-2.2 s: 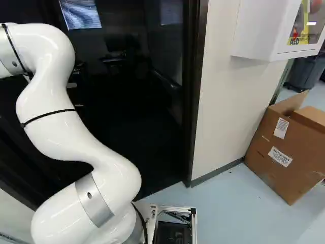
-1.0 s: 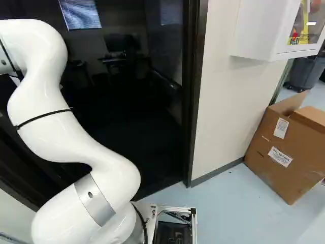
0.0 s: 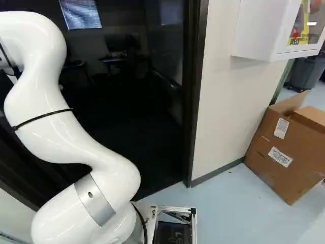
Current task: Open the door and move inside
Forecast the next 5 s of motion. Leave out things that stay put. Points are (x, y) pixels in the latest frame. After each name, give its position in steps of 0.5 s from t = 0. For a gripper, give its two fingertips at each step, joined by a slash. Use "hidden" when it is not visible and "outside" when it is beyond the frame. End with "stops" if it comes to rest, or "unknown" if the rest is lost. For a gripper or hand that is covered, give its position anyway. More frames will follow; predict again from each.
black robot gripper: (65, 102)/(73, 103) (69, 101)/(77, 103) (72, 101)/(81, 103) (77, 101)/(85, 103) (82, 102)/(90, 103) (88, 102)/(96, 104) (94, 104)/(102, 105) (101, 105)/(109, 106) (109, 107)/(117, 108) (117, 107)/(125, 109) (126, 107)/(134, 108)

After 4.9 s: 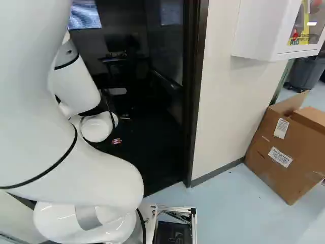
black robot gripper: (124, 107)/(133, 108) (133, 106)/(141, 108) (136, 106)/(145, 108) (140, 107)/(148, 108) stops

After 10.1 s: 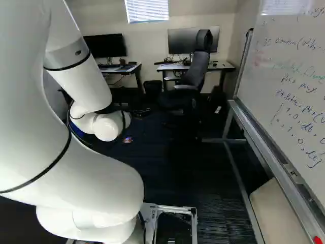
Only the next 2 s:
black robot gripper: (140, 107)/(149, 108) (142, 107)/(151, 109) (148, 110)/(157, 112) (153, 113)/(162, 114) (155, 114)/(164, 115)

